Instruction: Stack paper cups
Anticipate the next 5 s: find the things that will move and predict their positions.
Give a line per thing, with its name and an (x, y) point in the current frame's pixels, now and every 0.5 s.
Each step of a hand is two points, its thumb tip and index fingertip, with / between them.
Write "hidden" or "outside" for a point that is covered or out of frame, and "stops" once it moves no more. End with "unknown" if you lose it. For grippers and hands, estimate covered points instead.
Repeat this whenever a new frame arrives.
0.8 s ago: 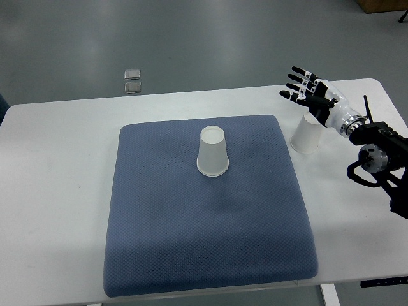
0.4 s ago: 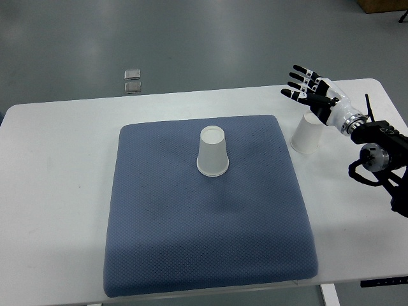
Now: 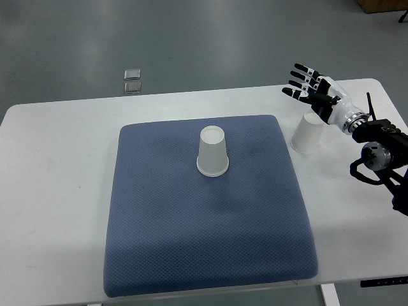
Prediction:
white paper cup: (307, 133) (307, 133) (307, 133) (307, 133) (307, 133) (307, 133) (307, 133) (308, 133) (307, 125) (289, 86) (244, 58)
white and black robot hand: (283, 90)/(295, 65) (292, 95)/(298, 64) (302, 100)/(302, 62) (311, 106)/(305, 61) (321, 128)/(304, 89) (318, 135)/(298, 99) (315, 135)/(295, 105) (317, 134)/(299, 111) (316, 125)/(301, 107) (301, 86)/(285, 64) (261, 56)/(239, 30)

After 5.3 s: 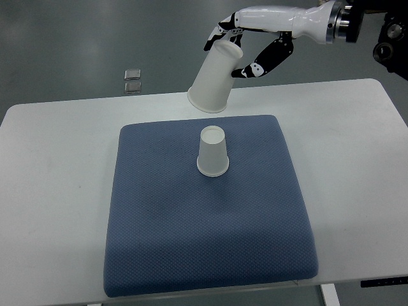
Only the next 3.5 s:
white paper cup: (214, 77) (204, 110) (208, 116) (213, 120) (213, 135) (213, 148) stops
white and black robot hand: (232, 74)/(205, 50) (218, 106)/(189, 89) (221, 113)/(192, 98) (225, 118)/(197, 104) (228, 127)/(192, 106) (235, 128)/(196, 94) (249, 101)/(232, 62) (259, 77)/(265, 39)

